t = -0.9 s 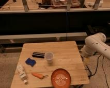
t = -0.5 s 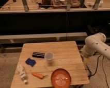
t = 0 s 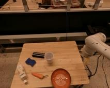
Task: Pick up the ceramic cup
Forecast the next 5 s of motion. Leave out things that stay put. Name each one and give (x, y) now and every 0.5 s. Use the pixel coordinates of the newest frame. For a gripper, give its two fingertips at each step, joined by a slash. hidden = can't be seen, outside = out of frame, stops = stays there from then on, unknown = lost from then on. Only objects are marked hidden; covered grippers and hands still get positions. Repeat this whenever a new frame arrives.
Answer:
robot's right gripper: (84, 63)/(80, 51) (84, 63)/(80, 51) (81, 62)/(77, 50) (80, 61)/(75, 49) (77, 59)/(71, 47) (73, 57)/(67, 46) (71, 56)/(63, 45) (69, 55)/(60, 44) (67, 54)/(58, 44) (66, 53)/(55, 45) (64, 54)/(53, 47)

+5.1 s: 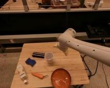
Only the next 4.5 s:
translucent plastic cup: (49, 58) (49, 58) (49, 58) (49, 58) (49, 58) (49, 58) (49, 58) (50, 57) (52, 57) (52, 55)
robot's right gripper: (64, 54)/(53, 47) (62, 56)/(52, 49) (62, 57)/(51, 52) (61, 59)/(50, 53) (60, 60)/(49, 54) (60, 60)/(49, 55) (58, 60)/(49, 56) (56, 59)/(51, 57) (54, 57)/(53, 56) (55, 55)/(53, 54)

